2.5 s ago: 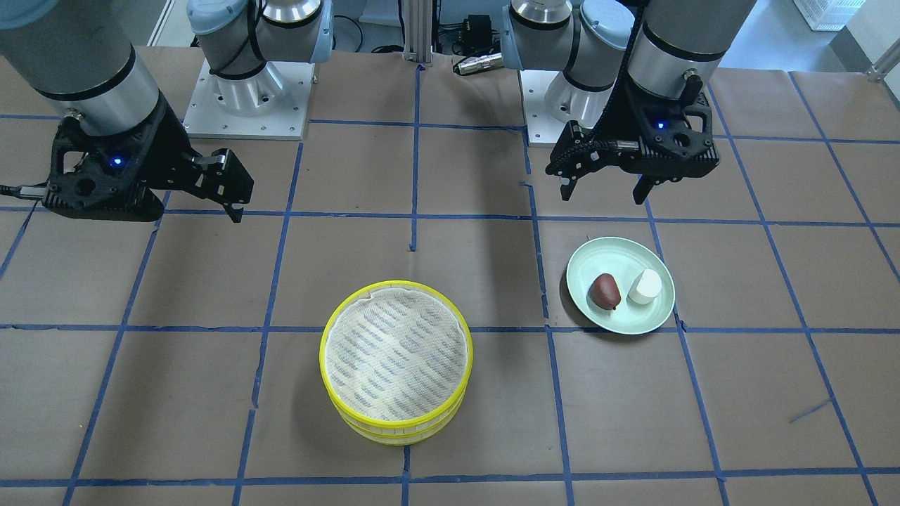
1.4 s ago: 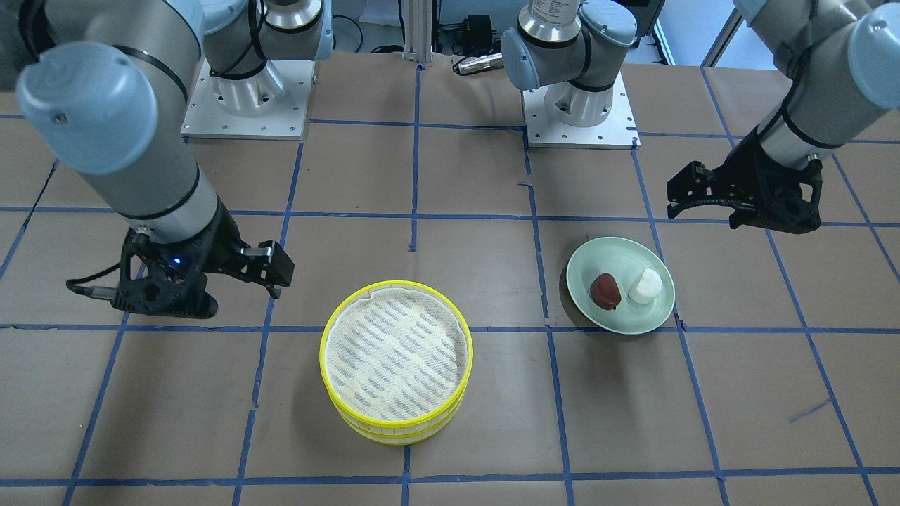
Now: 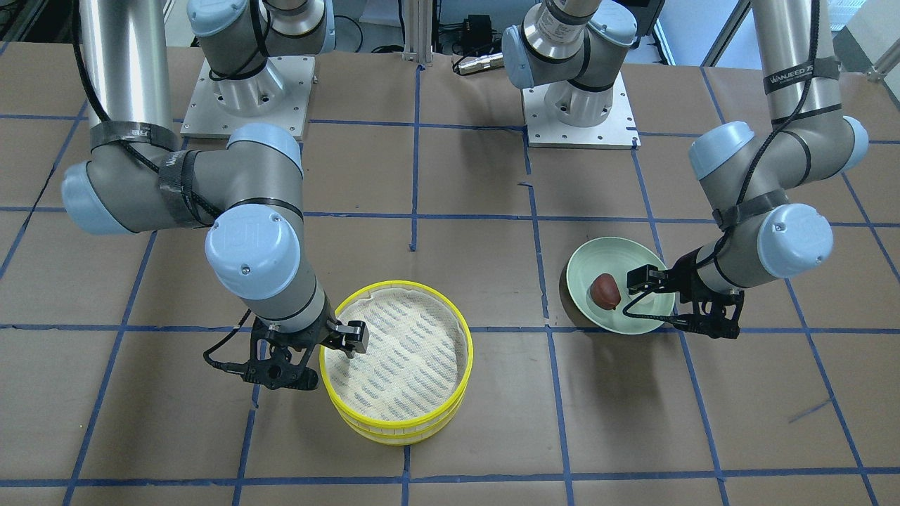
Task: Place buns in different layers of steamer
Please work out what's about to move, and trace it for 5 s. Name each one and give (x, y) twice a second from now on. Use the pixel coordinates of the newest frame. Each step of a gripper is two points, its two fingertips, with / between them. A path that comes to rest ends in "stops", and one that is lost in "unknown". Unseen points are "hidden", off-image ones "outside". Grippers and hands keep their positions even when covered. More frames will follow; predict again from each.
yellow-rimmed steamer layer: (397, 357) (390, 354) (384, 352) (361, 352) (300, 356) (276, 353) (253, 349) (256, 349) (291, 354) (327, 359) (353, 359)
white bun: (645, 287) hidden hidden hidden hidden hidden hidden (408, 379) hidden hidden hidden
robot's left gripper: (679, 298)/(632, 290) (672, 300)/(627, 292) (657, 295)/(624, 290) (641, 292)/(634, 291) (652, 289)/(647, 288) (549, 308)/(545, 308) (426, 369)/(421, 369) (422, 378)/(386, 376) (505, 374)/(445, 364) (629, 337)/(576, 334) (668, 311)/(621, 308)
robot's right gripper: (347, 352)/(299, 346) (337, 352)/(318, 350) (328, 345)/(322, 344) (283, 343)/(277, 342) (214, 350)/(207, 350) (167, 353)/(160, 353) (162, 348)/(155, 348) (164, 347)/(157, 347) (186, 343)/(179, 343) (258, 339)/(252, 338) (319, 347)/(313, 345)

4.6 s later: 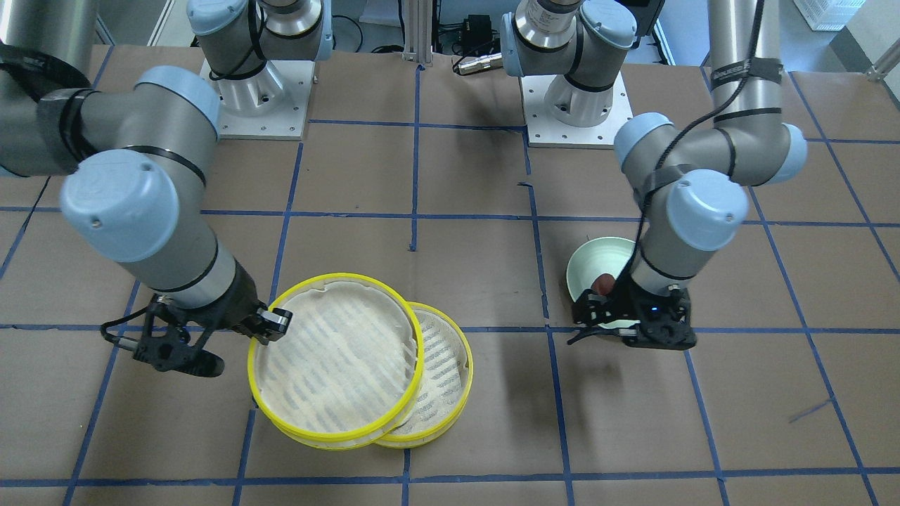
yellow-rimmed steamer layer: (336, 360) (360, 358) (383, 357) (406, 356) (404, 356) (401, 357) stops
reddish-brown bun: (605, 291) hidden hidden hidden hidden hidden (524, 279) (480, 293) (440, 312) (408, 339) (376, 365)
robot's left gripper: (656, 330)/(604, 327) (660, 308)/(614, 304) (633, 305)/(590, 303) (616, 303)/(589, 302) (603, 300)/(598, 300) (565, 287)/(560, 287) (526, 282)/(520, 282) (490, 299)/(485, 300) (447, 326)/(442, 326) (449, 335)/(412, 340) (539, 340)/(479, 331)
robot's right gripper: (280, 341)/(274, 340) (321, 348)/(316, 347) (332, 344)/(326, 342) (338, 336)/(333, 334) (338, 337)/(332, 335) (332, 339)/(326, 338) (331, 337)/(325, 336) (337, 341)/(309, 334) (265, 320)/(202, 309) (240, 268)/(169, 261) (232, 225)/(157, 216)

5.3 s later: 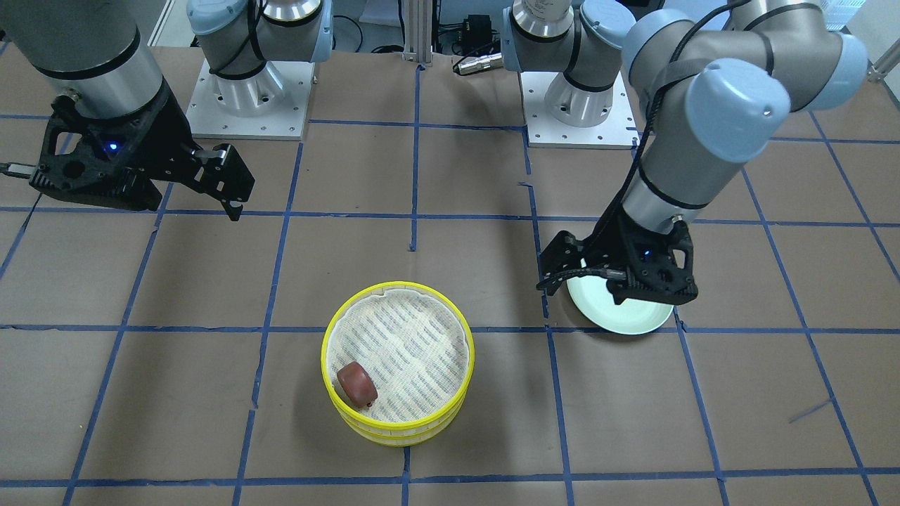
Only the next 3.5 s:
robot's left gripper: (609, 301)/(548, 292) (654, 207)/(592, 203) (652, 192)/(590, 188) (653, 192)/(592, 188) (646, 186)/(584, 181) (640, 182)/(577, 174) (637, 183)/(574, 175) (615, 187)/(554, 182)
robot's right gripper: (232, 216)/(158, 206) (224, 197)/(149, 186) (224, 167)/(146, 165) (226, 166)/(147, 164) (229, 167)/(151, 164) (227, 170)/(150, 167) (225, 177)/(146, 174) (226, 177)/(147, 174)

